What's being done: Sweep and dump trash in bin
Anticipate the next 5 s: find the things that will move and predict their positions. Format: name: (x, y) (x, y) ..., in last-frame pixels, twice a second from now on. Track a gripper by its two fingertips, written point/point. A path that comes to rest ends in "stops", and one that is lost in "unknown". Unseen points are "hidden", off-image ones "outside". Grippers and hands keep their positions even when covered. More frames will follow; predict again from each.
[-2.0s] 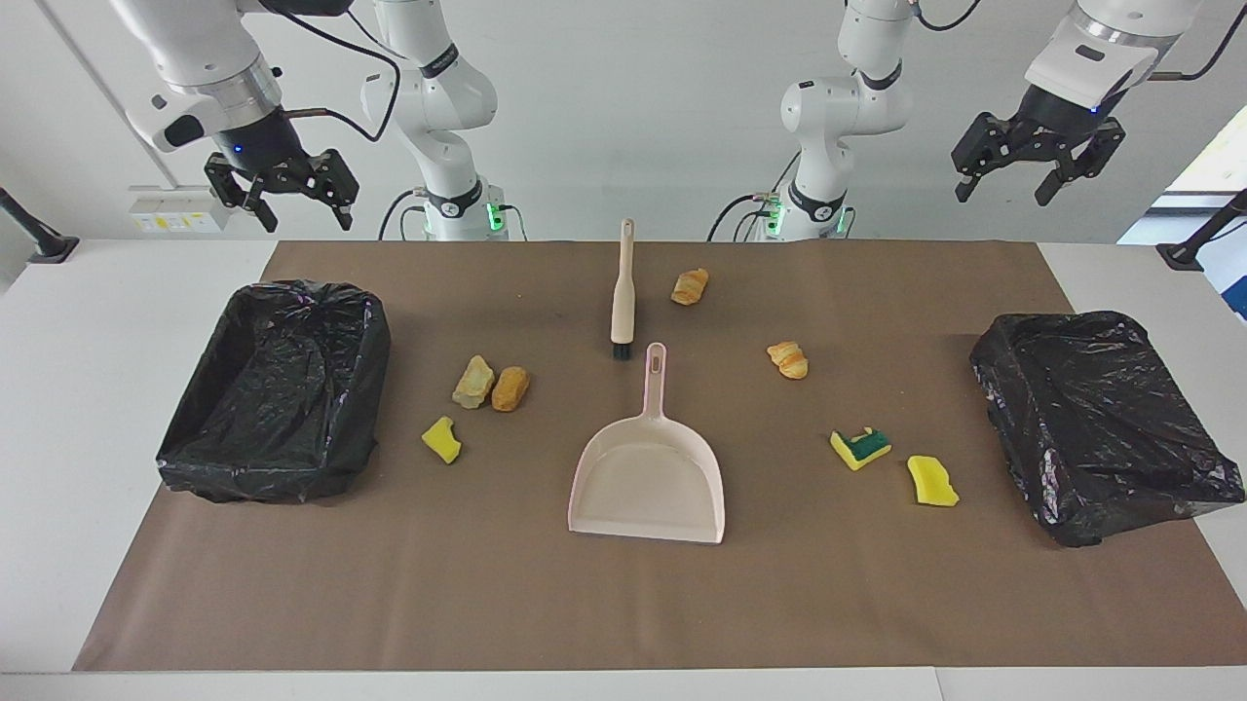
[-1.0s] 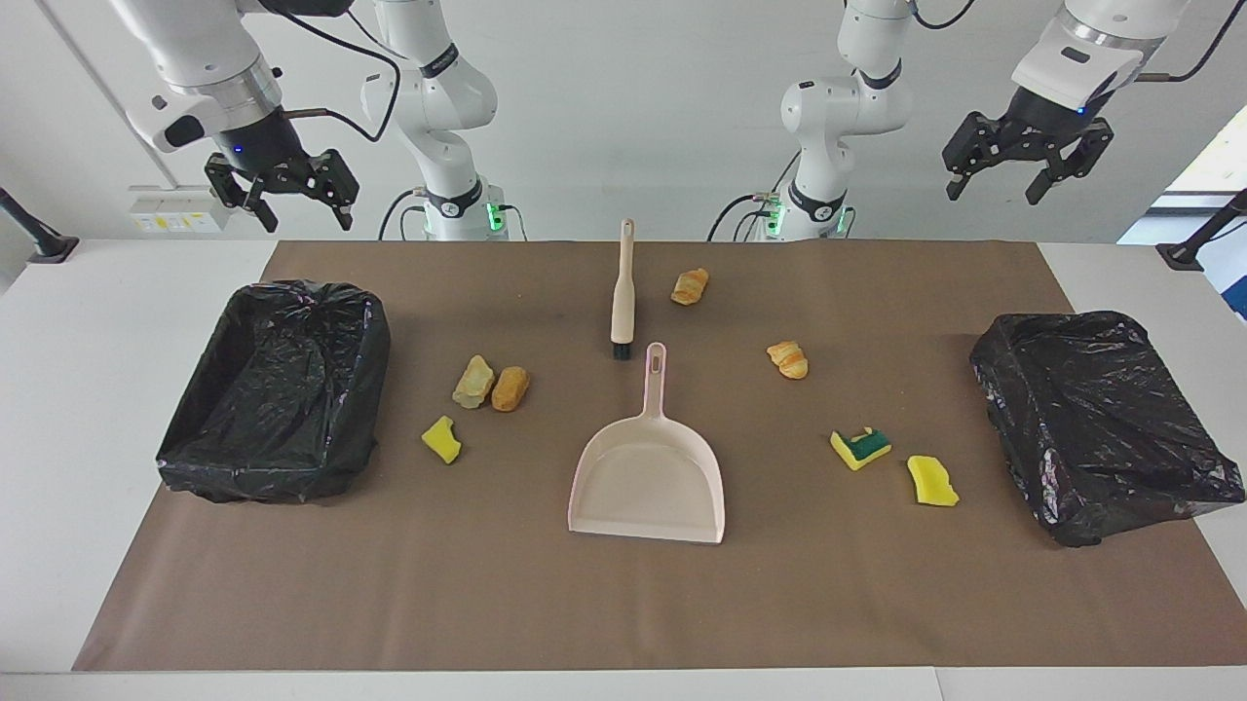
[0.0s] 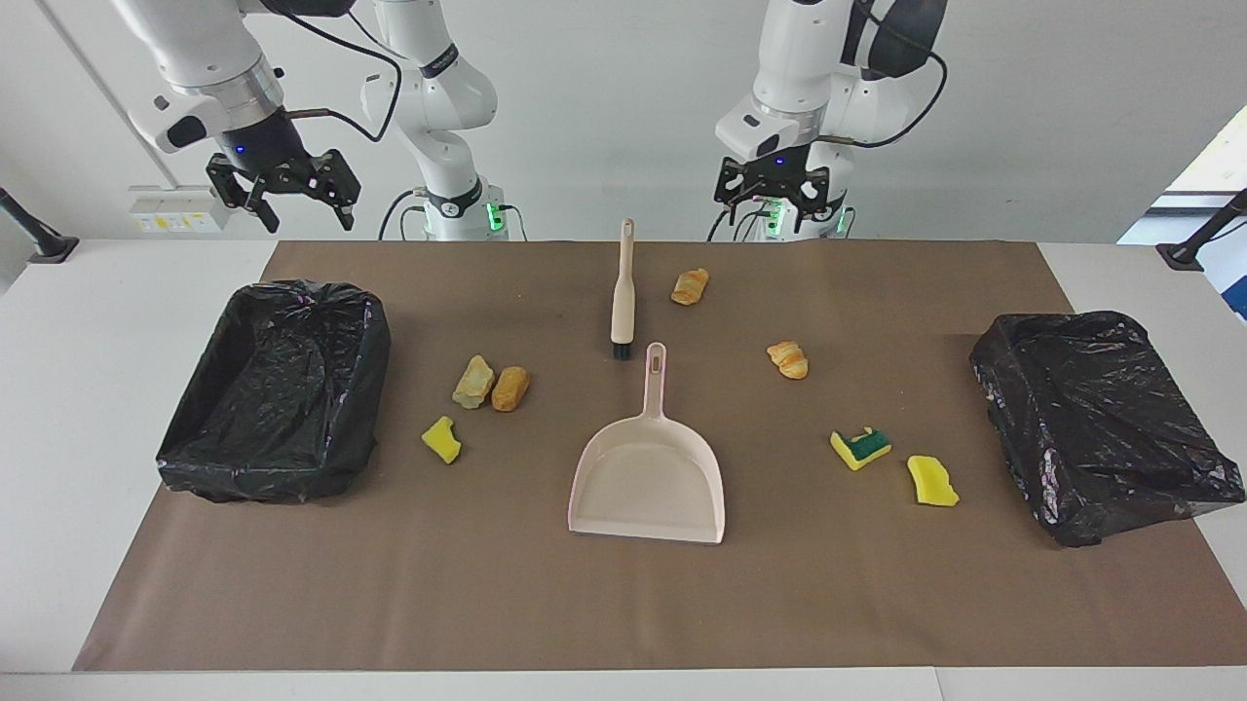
beige hand brush: (623, 296) (623, 296) (623, 296) (621, 299) (618, 301) (623, 303) (629, 304) (631, 305) (634, 307) (641, 311) (653, 305)
robot's left gripper: (736, 223)/(795, 229) (641, 230)/(690, 238) (598, 237)/(640, 247) (600, 253)/(640, 261) (617, 262)/(640, 266) (638, 263)/(645, 264) (641, 263)/(647, 263) (646, 266)/(654, 267) (646, 270)/(662, 272) (649, 272)/(662, 274) (667, 262)/(679, 264)
robot's right gripper: (278, 228)/(347, 226) (278, 228)/(347, 226) (276, 228)/(345, 226) (280, 231)/(351, 230) (304, 239)/(373, 238) (337, 259)/(405, 260) (344, 268)/(410, 269) (388, 314)/(451, 315) (392, 321)/(455, 322) stops

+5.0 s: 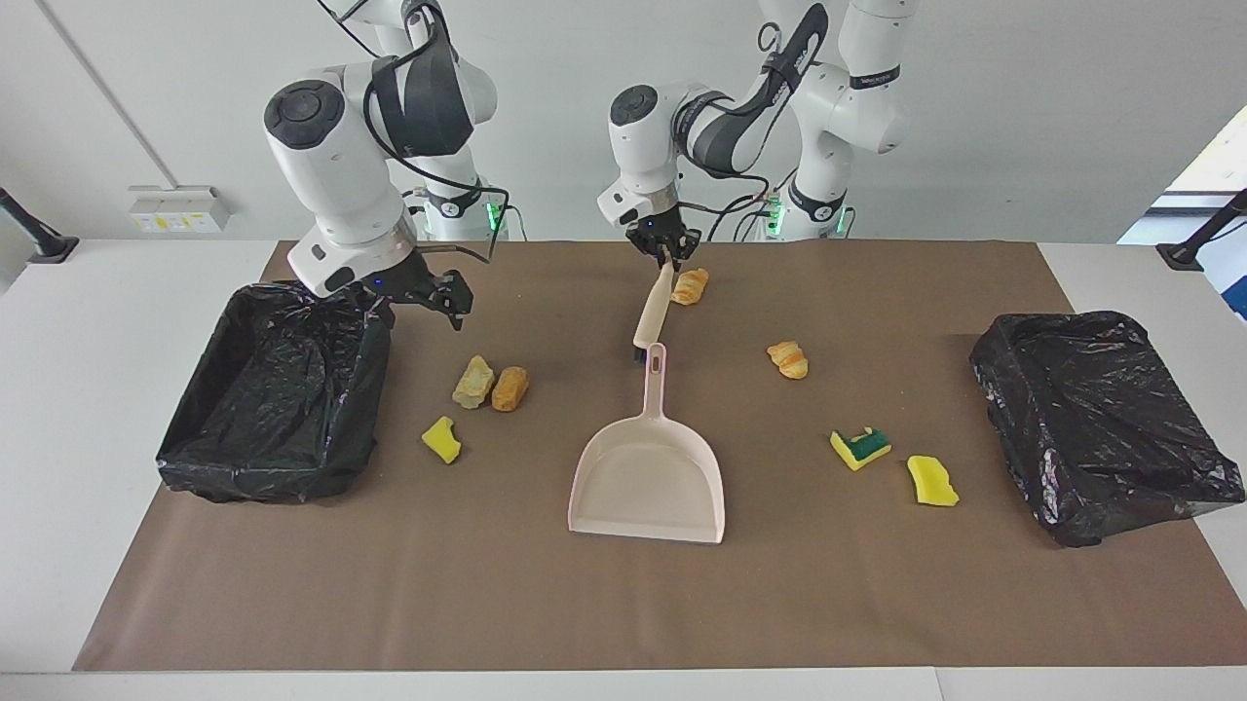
beige hand brush: (653, 308) (669, 282) (687, 268) (745, 305) (813, 351) (909, 401) (967, 455) (955, 469) (910, 441) (891, 409) (896, 384)
pink dustpan: (647, 467) (647, 467) (647, 467) (647, 467) (647, 467) (636, 469) (641, 456) (628, 406) (622, 371) stops
striped toy croissant: (690, 286) (693, 289) (698, 293) (754, 330) (824, 370) (847, 386) stops
golden toy croissant: (787, 360) (787, 360) (787, 360) (793, 369) (806, 390) stops
green and yellow sponge: (859, 448) (859, 448) (859, 448) (859, 448) (859, 448) (859, 448) (859, 448) (859, 448) (844, 441) (832, 438) (828, 440)
yellow sponge piece: (931, 481) (931, 481) (931, 481) (931, 481) (931, 481) (931, 481) (931, 481) (921, 472) (880, 441) (864, 415) (879, 402)
robot's left gripper: (665, 265)/(677, 267) (668, 230)/(679, 233) (703, 219)/(713, 223) (771, 276)/(783, 280) (827, 323)/(841, 328) (907, 341)/(925, 346) (984, 406)/(1002, 411) (970, 422)/(987, 427) (914, 382)/(929, 388) (869, 337)/(885, 336) (857, 336)/(871, 331)
robot's right gripper: (395, 324)/(457, 325) (443, 327)/(503, 331) (546, 341)/(600, 354) (639, 366)/(690, 380) (627, 372)/(679, 382) (638, 375)/(661, 379) (623, 371)/(642, 368) (536, 329)/(552, 318) (530, 324)/(539, 310) (533, 335)/(541, 321) (539, 329)/(547, 316)

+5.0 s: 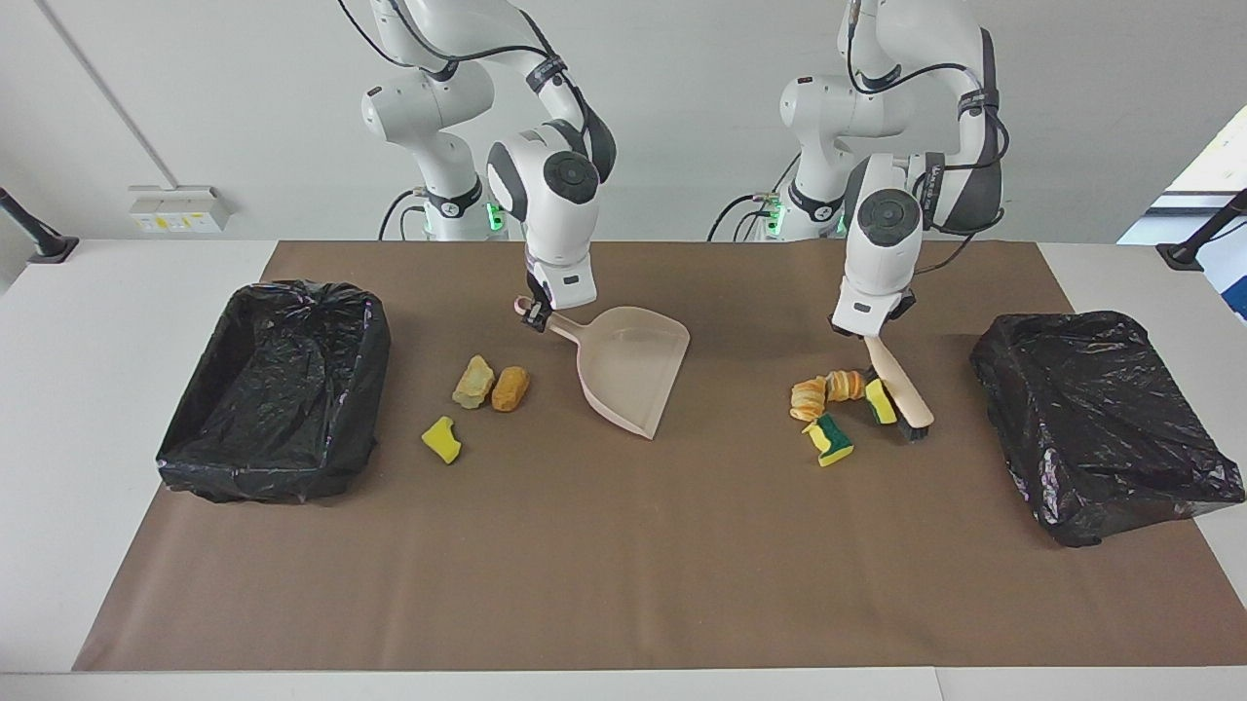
beige hand brush: (896, 382) (879, 382) (795, 369) (708, 346) (689, 342) (752, 384) (775, 416) (712, 393) (683, 357) (684, 330) (703, 307)
striped toy croissant: (842, 386) (832, 385) (754, 379) (666, 368) (612, 364) (613, 363) (617, 361) (614, 359) (606, 354) stops
golden toy croissant: (807, 399) (801, 400) (745, 411) (683, 406) (672, 409) (672, 409) (663, 404) (639, 394) (613, 387) (602, 384) (602, 384)
green and yellow sponge: (828, 440) (824, 440) (784, 438) (728, 428) (727, 428) (727, 428) (710, 421) (675, 398) (646, 370) (646, 363) (659, 370)
yellow sponge piece: (881, 401) (861, 401) (771, 384) (683, 358) (640, 342) (644, 344) (646, 342) (645, 340) stops
robot's left gripper: (860, 336)/(874, 331) (852, 334)/(866, 331) (775, 319)/(789, 319) (702, 300)/(715, 301) (666, 285)/(680, 287) (751, 342)/(766, 343) (792, 373)/(807, 377) (701, 336)/(714, 341) (672, 304)/(685, 308) (689, 277)/(702, 279) (699, 260)/(712, 261)

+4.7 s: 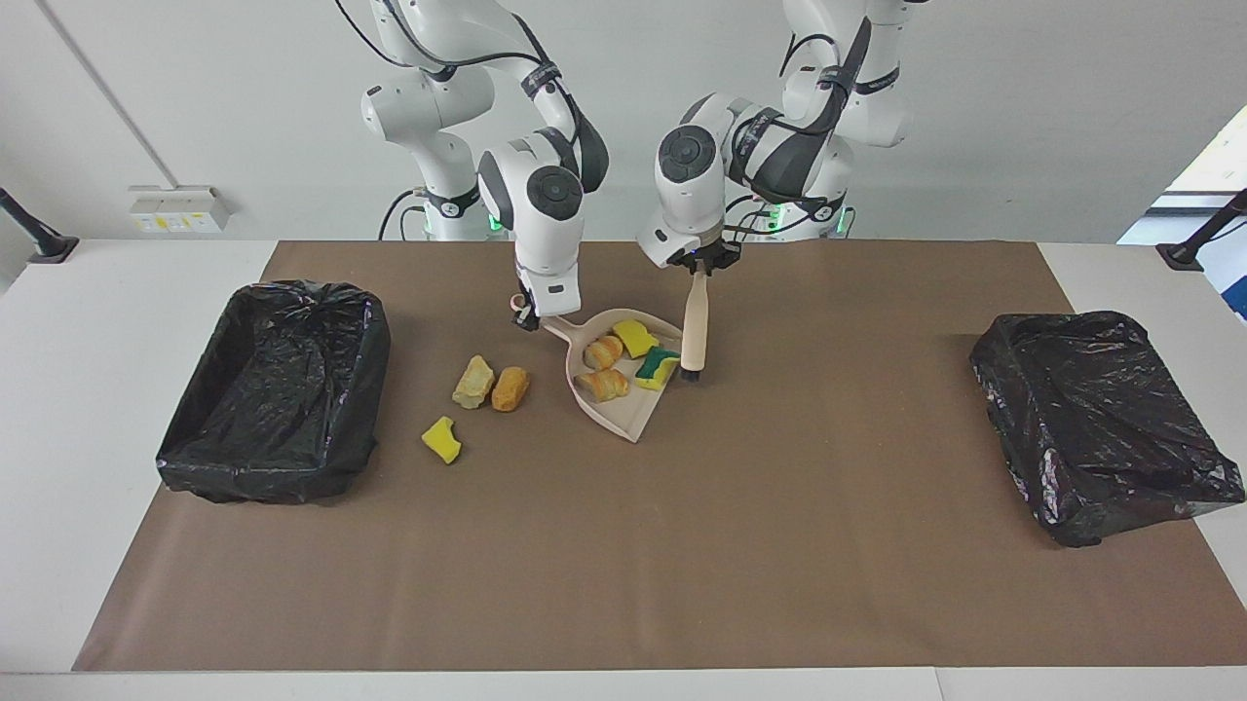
beige hand brush: (696, 321) (708, 294) (697, 276) (677, 276) (660, 276) stops
pink dustpan: (620, 366) (618, 367) (600, 372) (500, 363) (387, 353) (253, 340) (185, 333) (175, 331) (146, 314) (159, 321) (325, 394)
striped toy croissant: (602, 352) (601, 353) (583, 356) (488, 346) (380, 335) (250, 321) (189, 316) (248, 349) (243, 361) stops
golden toy croissant: (602, 384) (600, 384) (581, 389) (479, 383) (365, 374) (231, 359) (171, 353) (243, 372) (248, 389) stops
green and yellow sponge: (657, 368) (659, 373) (641, 379) (547, 369) (439, 358) (307, 350) (262, 365) (290, 383) (284, 382) (283, 382) hidden
yellow sponge piece: (635, 339) (634, 339) (618, 342) (528, 331) (425, 320) (298, 309) (239, 307) (282, 338) (275, 351) stops
robot's left gripper: (694, 271)/(708, 272) (703, 248)/(716, 248) (680, 239)/(692, 237) (646, 237)/(658, 236) (646, 244)/(659, 242) (632, 243)/(673, 241) (693, 250)/(749, 252) (802, 213)/(870, 220) (865, 198)/(937, 207) (883, 199)/(955, 208) (891, 201)/(962, 209)
robot's right gripper: (533, 327)/(543, 314) (532, 327)/(542, 314) (516, 327)/(526, 314) (443, 314)/(456, 300) (288, 307)/(305, 292) (144, 279)/(164, 266) (53, 272)/(71, 258) (39, 284)/(52, 266) outside/(12, 239) (36, 237)/(62, 226) (251, 291)/(278, 284)

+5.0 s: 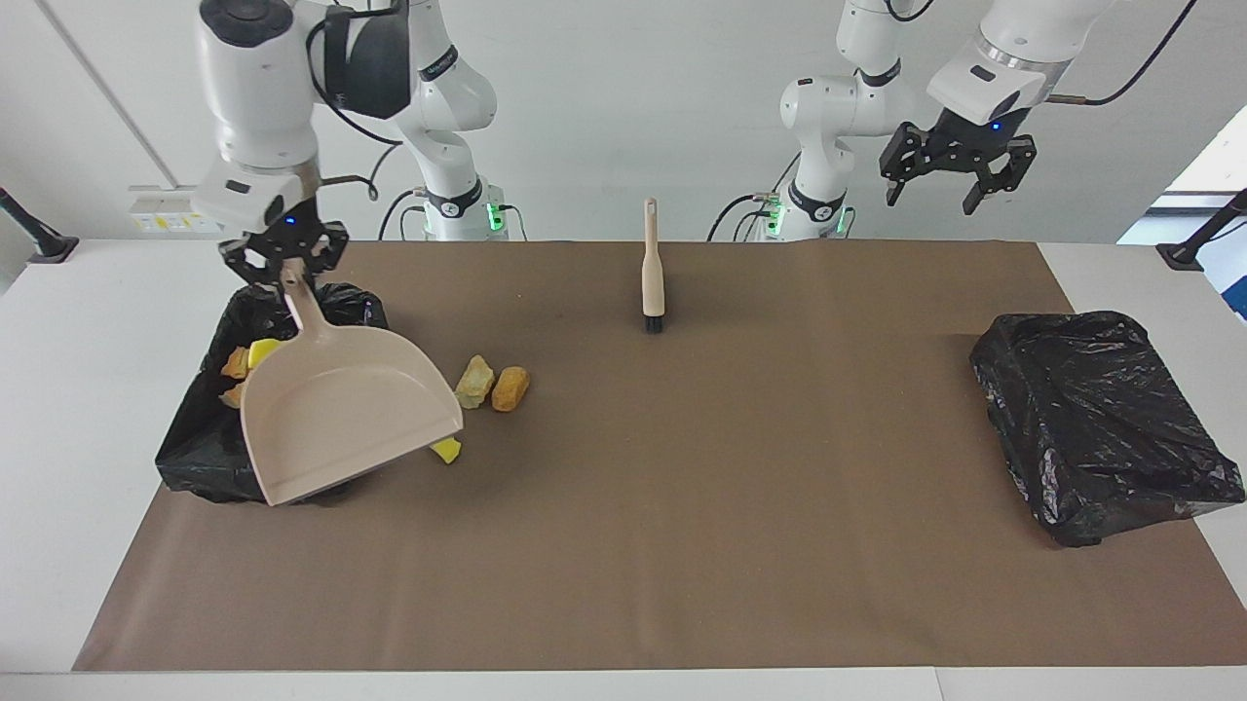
pink dustpan: (341, 401) (515, 438) (645, 453) (668, 462) stops
robot's left gripper: (894, 201)/(965, 209) (925, 205)/(995, 209) (924, 205)/(995, 209) (924, 205)/(995, 209) (924, 205)/(995, 209) (924, 205)/(995, 209) (924, 205)/(995, 209) (918, 205)/(989, 210) (859, 241)/(930, 251) (800, 276)/(866, 289) (799, 278)/(865, 291)
robot's right gripper: (275, 296)/(301, 290) (517, 349)/(539, 347) (639, 360)/(658, 361) (664, 374)/(683, 374) (652, 376)/(693, 376) (599, 345)/(655, 349) (577, 232)/(631, 237) (594, 208)/(642, 212) (621, 218)/(667, 222) (631, 228)/(674, 232) (644, 232)/(660, 233)

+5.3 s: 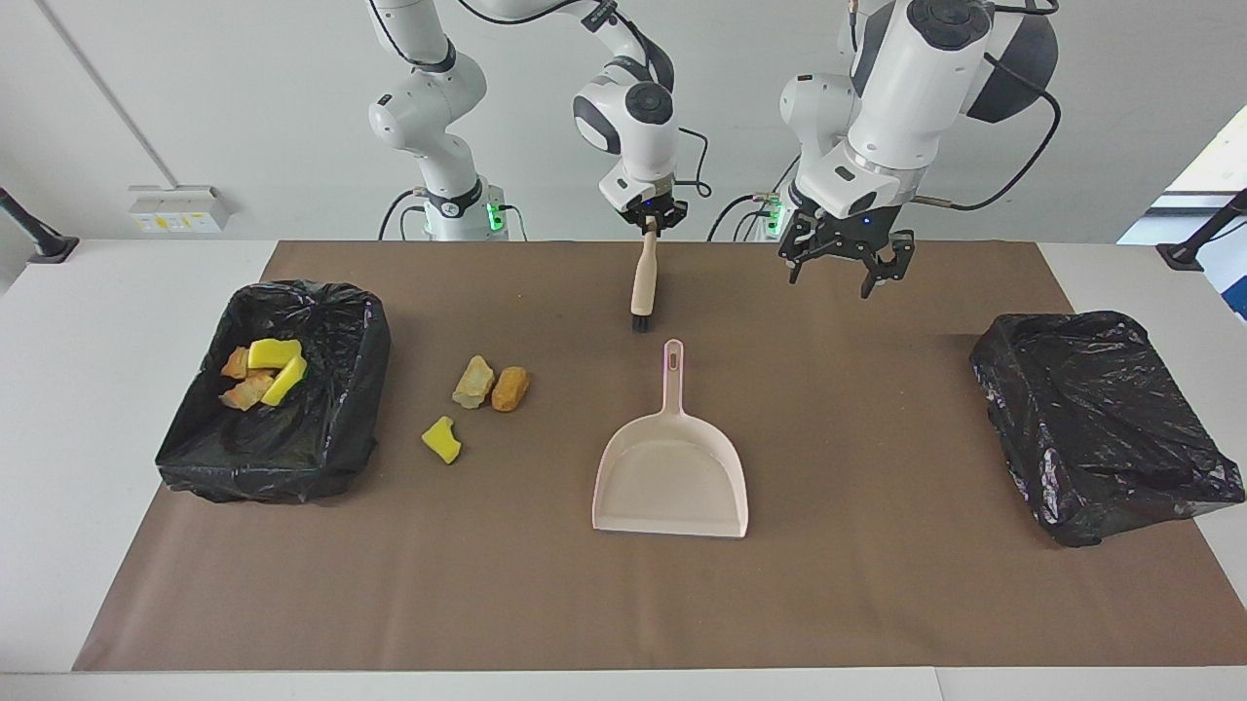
beige hand brush: (645, 275) (643, 271) (608, 271) (559, 282) (501, 325) (444, 386) (412, 429) (462, 401) (486, 379) (476, 370) (479, 333)
pink dustpan: (670, 465) (670, 465) (670, 465) (670, 465) (666, 465) (668, 458) (697, 437) (729, 400) (737, 383) (735, 378) (703, 362)
small yellow sponge piece: (442, 440) (442, 440) (442, 440) (442, 440) (442, 440) (442, 440) (442, 440) (474, 423) (503, 410) (516, 409) (516, 409)
pale yellow food lump: (473, 382) (473, 382) (473, 382) (473, 382) (473, 382) (473, 382) (473, 382) (493, 367) (518, 351) (537, 343) (538, 343)
brown bread roll: (511, 388) (511, 388) (511, 388) (511, 388) (511, 388) (511, 388) (511, 388) (521, 386) (551, 378) (589, 367) (590, 366)
robot's left gripper: (796, 280)/(861, 293) (744, 302)/(806, 313) (662, 356)/(717, 366) (655, 378)/(708, 388) (661, 386)/(697, 393) (678, 383)/(695, 387) (740, 360)/(756, 370) (800, 338)/(812, 351) (809, 335)/(817, 350) (805, 336)/(812, 350) (771, 329)/(775, 343)
robot's right gripper: (646, 232)/(658, 234) (643, 225)/(655, 226) (609, 225)/(622, 227) (541, 233)/(554, 234) (465, 270)/(478, 269) (374, 348)/(390, 345) (392, 365)/(408, 365) (440, 342)/(456, 342) (539, 309)/(553, 309) (484, 308)/(499, 311) (488, 274)/(502, 277)

